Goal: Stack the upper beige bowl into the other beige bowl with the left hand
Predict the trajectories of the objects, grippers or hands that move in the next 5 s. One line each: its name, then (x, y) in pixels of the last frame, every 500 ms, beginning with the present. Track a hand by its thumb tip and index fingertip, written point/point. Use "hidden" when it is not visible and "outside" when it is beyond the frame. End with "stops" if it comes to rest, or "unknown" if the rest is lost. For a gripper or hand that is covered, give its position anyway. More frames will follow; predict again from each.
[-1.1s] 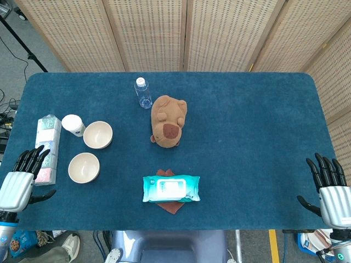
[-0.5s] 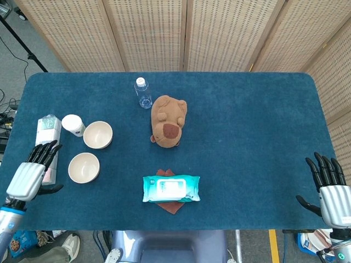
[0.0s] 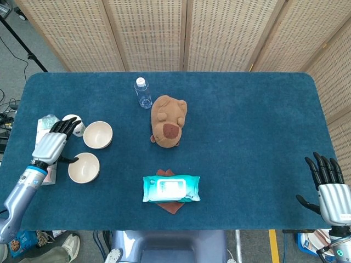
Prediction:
beige bowl: (98, 135) (98, 135) (98, 135) (101, 134) (105, 133) (104, 135) (88, 151) (79, 162) (83, 166) stops
left robot hand: (78, 159)/(81, 121) (89, 153)/(93, 130) (96, 152)/(99, 137) (99, 150)/(101, 142) (100, 148)/(100, 144) (97, 150)/(98, 147) (80, 167)/(81, 165) (71, 178)/(72, 176) (73, 180)/(76, 175) (69, 186)/(75, 171) (64, 196)/(73, 166)
right robot hand: (297, 196)/(306, 158) (296, 196)/(305, 158) (296, 196)/(306, 157) (296, 196)/(306, 157) (296, 196)/(306, 158) (295, 197)/(304, 158) (295, 198)/(304, 159) (295, 198)/(305, 159) (293, 199)/(303, 160) (292, 200)/(301, 161) (291, 200)/(300, 162)

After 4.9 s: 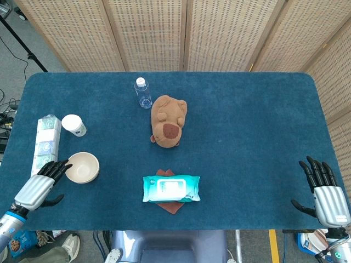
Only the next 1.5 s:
left robot hand: (64, 195)/(72, 165) (66, 202)/(77, 173) (68, 204)/(80, 176) (66, 202)/(76, 173)

